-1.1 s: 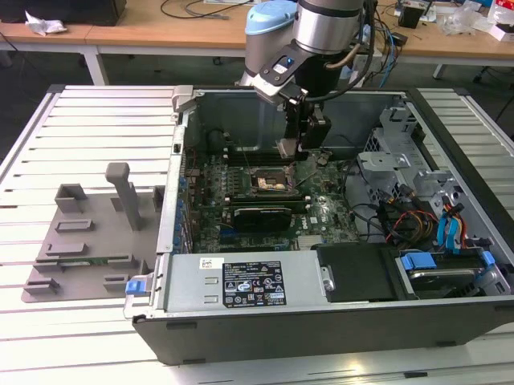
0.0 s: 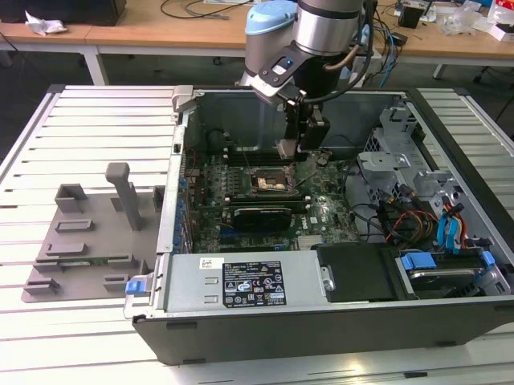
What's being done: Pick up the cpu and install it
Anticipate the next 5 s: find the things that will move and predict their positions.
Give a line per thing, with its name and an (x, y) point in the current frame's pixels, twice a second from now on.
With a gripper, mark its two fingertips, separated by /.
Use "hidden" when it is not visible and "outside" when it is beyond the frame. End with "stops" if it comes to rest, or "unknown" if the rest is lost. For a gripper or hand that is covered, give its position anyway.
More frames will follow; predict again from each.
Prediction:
square silver CPU: (292, 149) (291, 151) (291, 152) (290, 154) (289, 156) (286, 159) (283, 161) (277, 162) (271, 163) stops
gripper: (296, 167)/(289, 149) (296, 168)/(289, 151) (295, 170)/(289, 152) (295, 171)/(289, 153) (295, 173)/(288, 156) (293, 175)/(287, 158) (289, 177)/(283, 160) (282, 178)/(277, 161) (275, 179)/(269, 162) stops

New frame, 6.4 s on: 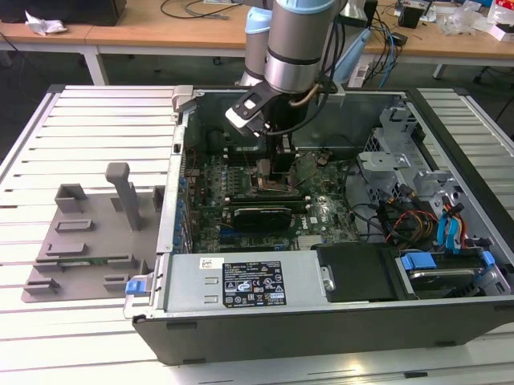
square silver CPU: (271, 168) (271, 169) (271, 172) (271, 175) stops
gripper: (274, 183)/(270, 166) (273, 185)/(270, 168) (273, 187)/(269, 170) (273, 190)/(270, 173) (273, 191)/(270, 174) stops

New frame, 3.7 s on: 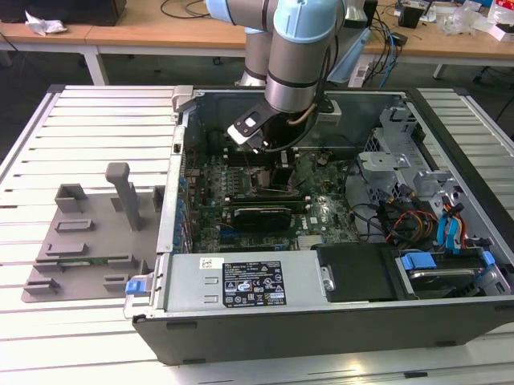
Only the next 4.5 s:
gripper: (273, 194)/(271, 177) (274, 192)/(271, 176) (274, 194)/(271, 177) (274, 194)/(271, 177) (274, 194)/(271, 175) (274, 187)/(271, 169) (274, 172)/(274, 171) (274, 165)/(274, 165) (275, 162)/(275, 162) (275, 160)/(275, 160)

